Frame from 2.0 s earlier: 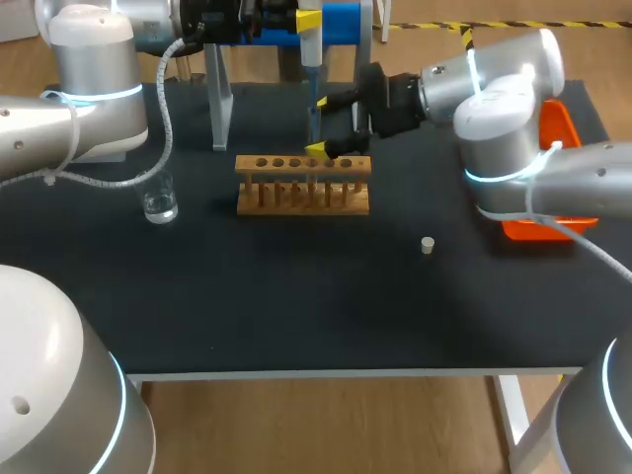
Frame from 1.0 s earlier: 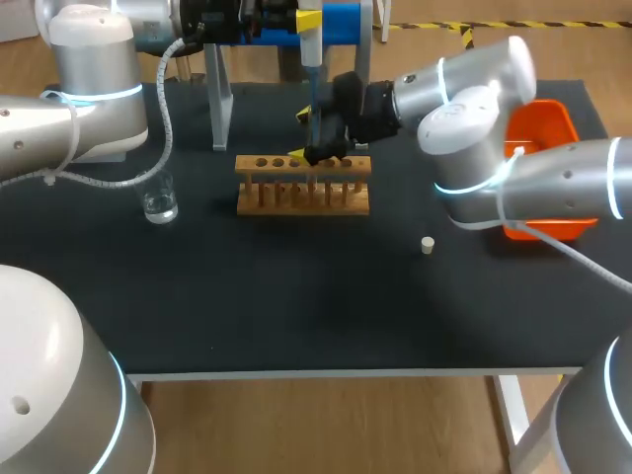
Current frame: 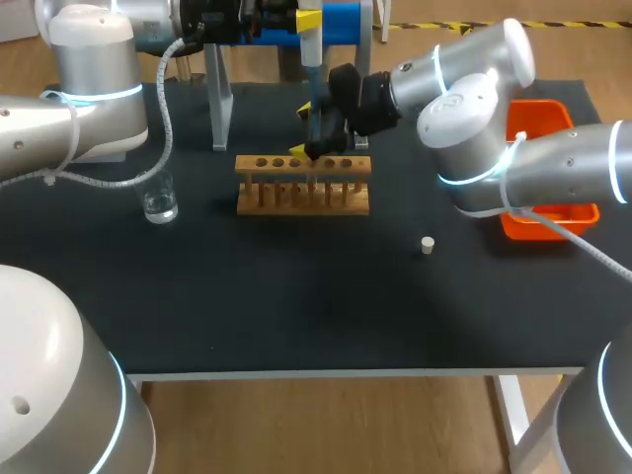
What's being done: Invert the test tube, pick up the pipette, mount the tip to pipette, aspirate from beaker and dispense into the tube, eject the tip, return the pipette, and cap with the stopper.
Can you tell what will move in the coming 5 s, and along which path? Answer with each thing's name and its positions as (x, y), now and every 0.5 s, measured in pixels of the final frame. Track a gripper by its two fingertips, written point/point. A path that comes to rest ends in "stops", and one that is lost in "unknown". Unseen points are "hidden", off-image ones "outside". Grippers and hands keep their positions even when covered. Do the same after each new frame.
white and blue pipette: (311, 36) (311, 36) (313, 33) (315, 27) (316, 23) (316, 21) (316, 15) (318, 11) (319, 8) (320, 5) (320, 2)
clear pipette tip: (313, 129) (313, 129) (314, 127) (315, 122) (316, 118) (316, 116) (316, 111) (317, 107) (318, 104) (318, 101) (319, 96)
robot's left gripper: (322, 6)/(322, 13) (322, 6)/(322, 13) (324, 3)/(324, 11) outside/(327, 2) outside outside outside outside outside outside outside

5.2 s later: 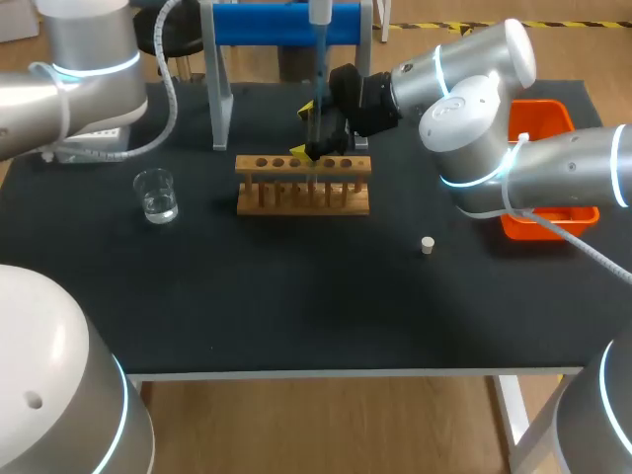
white and blue pipette: (320, 1) (298, 2) (275, 38) (298, 91) (312, 107) stops
clear pipette tip: (319, 95) (297, 96) (275, 137) (296, 182) (307, 192) stops
robot's left gripper: outside outside (287, 0)/(289, 9) (307, 67)/(309, 78) (324, 78)/(326, 90) (325, 82)/(327, 94) stops
robot's right gripper: (290, 153)/(296, 119) (290, 153)/(296, 119) (290, 153)/(296, 119) (290, 153)/(296, 119) (290, 153)/(296, 119) (290, 153)/(296, 119) (296, 152)/(302, 117) (331, 155)/(334, 117) (362, 154)/(361, 111) (367, 144)/(360, 102) (342, 147)/(337, 109)

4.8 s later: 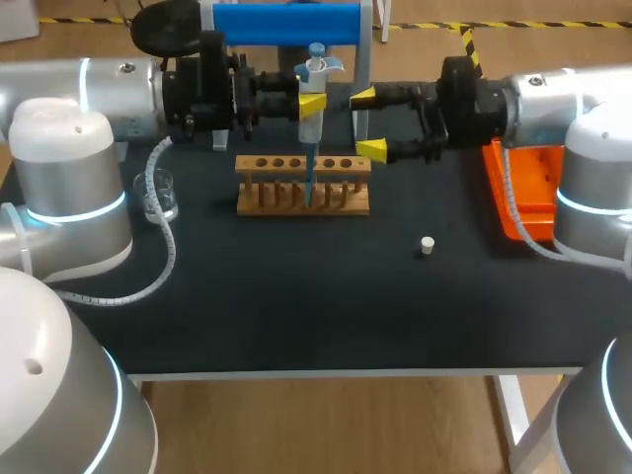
white and blue pipette: (313, 112) (313, 112) (313, 112) (313, 111) (313, 111) (313, 111) (329, 105) (383, 86) (433, 69) (478, 52) (527, 44)
clear pipette tip: (308, 195) (308, 195) (308, 195) (308, 195) (308, 195) (308, 195) (321, 190) (369, 172) (413, 155) (453, 139) (495, 130)
robot's left gripper: (324, 83)/(326, 95) (324, 83)/(326, 95) (324, 83)/(326, 95) (324, 83)/(326, 95) (324, 83)/(326, 95) (324, 83)/(326, 95) (322, 70)/(329, 109) stops
robot's right gripper: (354, 146)/(346, 106) (327, 148)/(323, 109) (305, 134)/(302, 96) (291, 125)/(290, 99) (288, 122)/(287, 105) (288, 120)/(287, 109) (303, 115)/(301, 103) (362, 93)/(359, 82) (411, 78)/(407, 68) (457, 64)/(453, 54) (507, 55)/(502, 45)

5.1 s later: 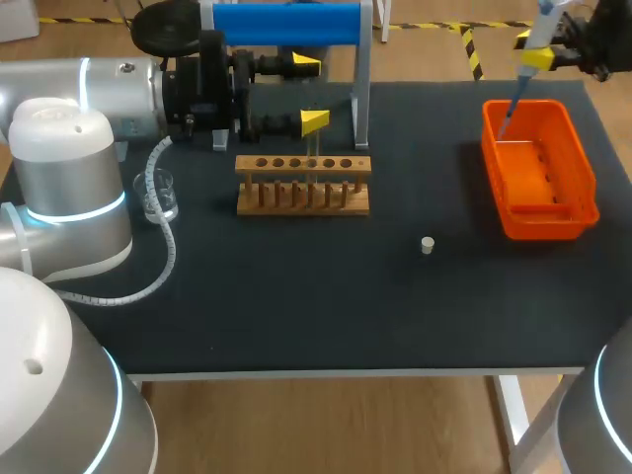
white and blue pipette: (537, 43) (583, 48) (589, 55) (596, 61) stops
clear pipette tip: (504, 128) (542, 133) (549, 139) (555, 145) stops
robot's left gripper: (321, 68)/(329, 111) (321, 68)/(329, 111) (321, 68)/(329, 111) (321, 68)/(329, 111) (321, 68)/(329, 111) (321, 68)/(329, 111) (321, 68)/(329, 111) (366, 31)/(380, 72) (438, 3)/(458, 44) outside/(523, 35) (529, 5)/(535, 19)
robot's right gripper: (519, 55)/(514, 45) (563, 61)/(557, 50) (572, 67)/(565, 57) (580, 75)/(573, 65) stops

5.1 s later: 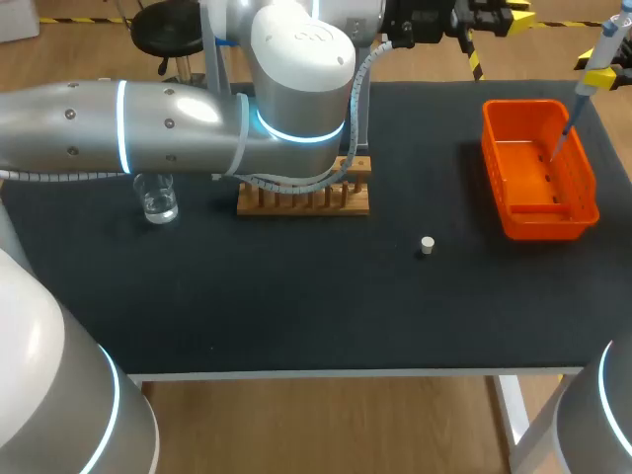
robot's left gripper: (530, 8)/(534, 16) (535, 12)/(535, 12) (566, 6)/(566, 6) (590, 7)/(590, 7) (612, 6)/(612, 6) (623, 7)/(623, 7) (621, 9)/(621, 9) (620, 15)/(620, 15) (621, 16)/(621, 16) (620, 20)/(620, 20) (618, 26)/(618, 26)

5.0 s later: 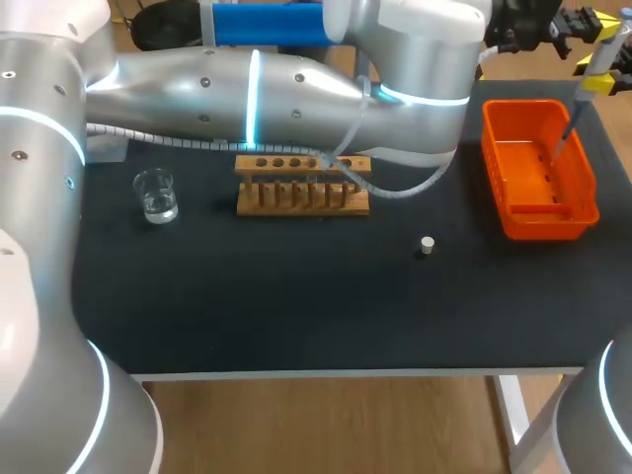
clear pipette tip: (558, 152) (516, 204) hidden hidden hidden hidden hidden hidden hidden hidden hidden
robot's left gripper: (618, 26)/(618, 26) (617, 32)/(617, 32) (615, 25)/(615, 25) (620, 6)/(620, 6) outside/(623, 5) outside/(585, 39) (514, 17)/(533, 59) (455, 52)/(471, 94) (407, 86)/(423, 127) (370, 96)/(385, 136) (359, 101)/(375, 139)

